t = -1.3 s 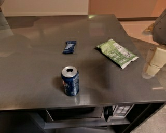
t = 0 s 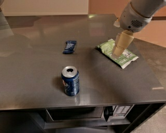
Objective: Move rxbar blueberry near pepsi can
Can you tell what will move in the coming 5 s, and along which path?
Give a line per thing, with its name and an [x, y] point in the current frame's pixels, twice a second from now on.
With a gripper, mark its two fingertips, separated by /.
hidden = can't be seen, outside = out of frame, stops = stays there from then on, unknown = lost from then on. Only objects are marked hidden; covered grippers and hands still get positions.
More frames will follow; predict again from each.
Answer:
blue rxbar blueberry bar: [70, 47] [70, 47] [70, 47] [70, 47] [70, 47] [70, 47] [70, 47] [70, 47] [70, 48] [70, 49] [72, 53]
robot gripper: [114, 56]/[115, 24] [101, 53]/[104, 25] [90, 51]/[94, 26] [80, 51]/[85, 28] [73, 52]/[77, 32] [71, 54]/[75, 35] [70, 55]/[73, 37] [68, 55]/[71, 40] [69, 53]/[70, 44] [70, 52]/[70, 48] [72, 54]/[72, 50]

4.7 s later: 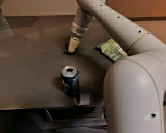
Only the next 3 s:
blue rxbar blueberry bar: [70, 49] [73, 54] [76, 62] [79, 69] [81, 74] [82, 76] [83, 77]
robot gripper: [70, 52]/[71, 48] [73, 55]/[72, 51] [77, 62]/[75, 58] [80, 69]/[78, 65] [84, 75]/[82, 71] [85, 79]/[81, 70] [87, 82]/[81, 69]

